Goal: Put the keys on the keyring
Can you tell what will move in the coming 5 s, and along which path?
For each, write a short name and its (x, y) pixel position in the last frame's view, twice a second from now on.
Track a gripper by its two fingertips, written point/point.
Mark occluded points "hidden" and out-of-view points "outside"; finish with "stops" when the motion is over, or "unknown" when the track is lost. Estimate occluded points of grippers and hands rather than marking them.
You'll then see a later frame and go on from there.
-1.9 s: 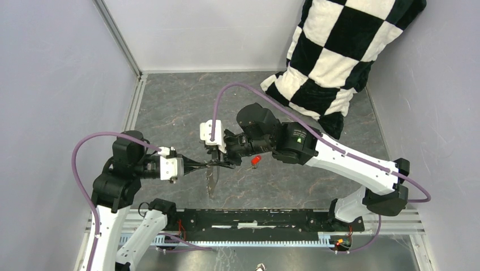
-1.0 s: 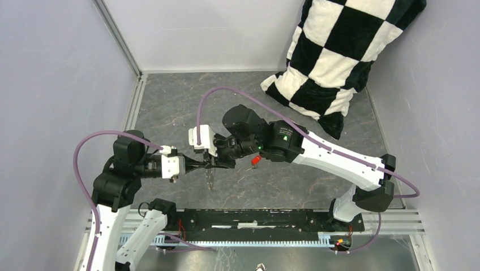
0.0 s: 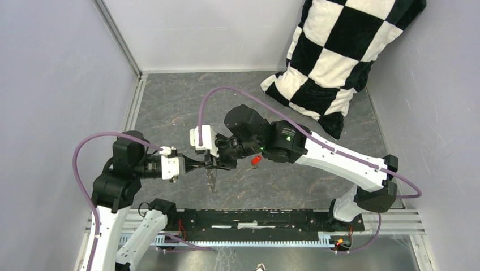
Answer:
metal keyring plate with rings: (211, 177) (211, 177) (211, 177) (211, 177) (216, 177) (222, 177) (225, 178) (222, 183) (213, 189) (208, 186) (208, 187)
green-headed key: hidden hidden hidden hidden hidden hidden (213, 167) (214, 173) (204, 179) (200, 177) (202, 175)
robot's left gripper: (207, 164)/(207, 164) (206, 163)/(206, 163) (206, 164)/(206, 164) (206, 164)/(206, 164) (206, 164)/(206, 164) (205, 161)/(206, 170) (206, 159)/(207, 172) (206, 161)/(207, 172) (206, 163)/(207, 176) (206, 174)/(206, 174) (204, 175)/(204, 175)
robot's right gripper: (206, 166)/(205, 160) (207, 166)/(207, 161) (207, 166)/(206, 161) (204, 165)/(204, 161) (204, 162)/(204, 162) (208, 163)/(208, 163) (214, 165)/(214, 165) (215, 170)/(215, 170) (204, 175)/(204, 175) (201, 171)/(201, 171) (205, 166)/(205, 166)

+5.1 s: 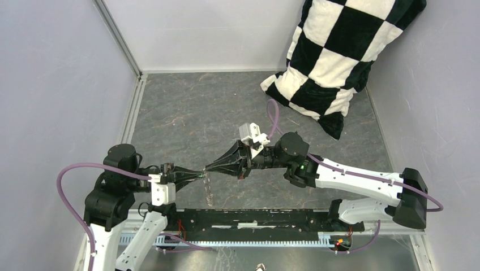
metal keyring plate with rings: (209, 187) (209, 183) (209, 173) (216, 171) (218, 178) (214, 180) (212, 180) (211, 177) (210, 174) stops
green-headed key: (203, 175) (204, 174) (205, 170) (209, 165) (209, 167) (207, 168) (206, 170) hidden hidden hidden hidden
robot's left gripper: (204, 175)/(204, 175) (205, 174)/(205, 175) (205, 171)/(205, 176) (202, 166)/(202, 166) (206, 156)/(207, 168) (208, 165)/(208, 169) (207, 169)/(207, 171) (207, 169)/(207, 169) (207, 165)/(207, 165) stops
robot's right gripper: (206, 165)/(206, 165) (207, 164)/(207, 164) (209, 156)/(209, 156) (213, 159)/(213, 159) (212, 164)/(212, 164) (210, 164)/(210, 164) (208, 167)/(208, 167) (206, 168)/(206, 168) (201, 157)/(201, 146) (207, 162)/(206, 156) (206, 160)/(206, 160)

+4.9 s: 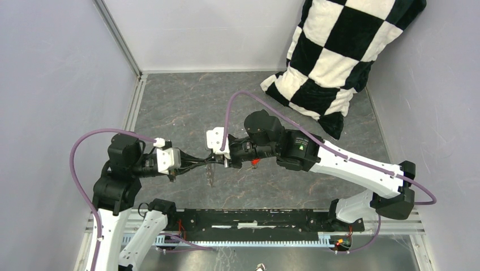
green-headed key: hidden hidden hidden (206, 155) (204, 163) (203, 164) (204, 164) (204, 163) (204, 163) (203, 164) (208, 155)
robot's left gripper: (207, 161)/(207, 161) (207, 163)/(207, 163) (205, 152)/(208, 171) (202, 153)/(204, 166) (203, 159)/(204, 165) (205, 165)/(205, 165) (205, 166)/(205, 166) (206, 168)/(206, 168) (206, 166)/(206, 166) (205, 169)/(205, 169) (204, 155)/(207, 182)
robot's right gripper: (206, 159)/(206, 159) (204, 160)/(204, 160) (204, 149)/(204, 149) (208, 152)/(208, 152) (206, 157)/(206, 157) (205, 158)/(205, 158) (203, 155)/(203, 155) (204, 155)/(204, 155) (207, 154)/(207, 154) (205, 158)/(205, 158) (209, 143)/(209, 143)

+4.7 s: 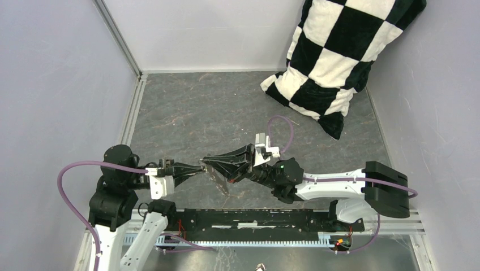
metal keyring plate with rings: (217, 177) (217, 162) (218, 147) (219, 144) (220, 143) (217, 145) stops
green-headed key: (203, 165) (210, 150) (217, 136) (214, 134) (212, 132) stops
robot's left gripper: (205, 169)/(205, 169) (205, 155)/(210, 181) (212, 157)/(216, 179) (212, 154)/(216, 174) (213, 163)/(214, 166) (214, 156)/(217, 172) (216, 166)/(217, 171) (216, 167)/(216, 167) (214, 158)/(217, 169) (215, 161)/(215, 161) (214, 164)/(214, 164)
robot's right gripper: (204, 157)/(204, 157) (213, 139)/(213, 139) (219, 130)/(219, 130) (215, 126)/(215, 126) stops

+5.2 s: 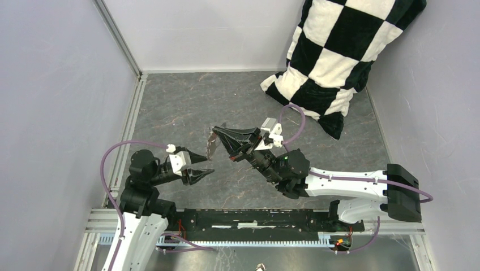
metal keyring plate with rings: (215, 141) (216, 144) (217, 146) (218, 143) (217, 145) (215, 148) (210, 147) (205, 129) (196, 111) (189, 105) (188, 106)
green-headed key: (212, 133) (211, 133) (211, 133) (211, 135) (210, 136) (209, 137) hidden (205, 116) (197, 109) (189, 102) (188, 102)
robot's left gripper: (210, 158)/(214, 169) (204, 153)/(212, 168) (211, 148)/(218, 165) (217, 162)/(217, 163) (214, 156)/(217, 165) (216, 152)/(221, 171) (218, 148)/(219, 151) (214, 132)/(217, 135) (200, 102)/(202, 102) (195, 102)/(198, 102) (194, 102)/(196, 101)
robot's right gripper: (214, 127)/(214, 127) (215, 126)/(215, 126) (214, 125)/(214, 125) (214, 125)/(214, 125) (215, 125)/(215, 125) (213, 127)/(213, 127) (203, 134)/(203, 134) (232, 132)/(245, 120) (216, 158)/(226, 145) (199, 145)/(208, 135) (192, 141)/(202, 129)

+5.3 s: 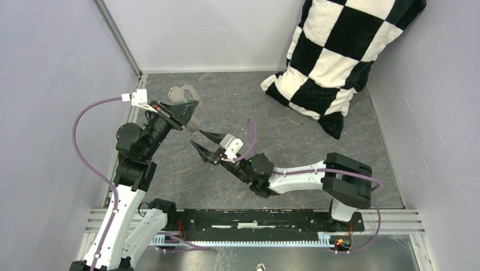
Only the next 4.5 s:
metal keyring plate with rings: (187, 105) (186, 105) (186, 105) (187, 109) (196, 123) (234, 166) (232, 171) (229, 174) (225, 177) (215, 178)
green-headed key: (187, 101) (186, 101) (185, 101) hidden hidden (254, 188) (252, 181) hidden hidden (219, 197)
robot's left gripper: (193, 100)/(195, 100) (192, 100)/(195, 100) (192, 100)/(194, 100) (191, 101)/(193, 101) (185, 109)/(196, 107) (189, 133)/(205, 151) (208, 158)/(208, 169) (209, 167)/(208, 176) (209, 164)/(209, 175) (210, 169)/(210, 169)
robot's right gripper: (191, 140)/(198, 131) (192, 137)/(199, 130) (194, 132)/(197, 130) (200, 134)/(200, 134) (205, 142)/(205, 142) (214, 149)/(214, 149) (218, 165)/(218, 165) (217, 170)/(217, 170) (214, 169)/(214, 169) (211, 169)/(211, 169)

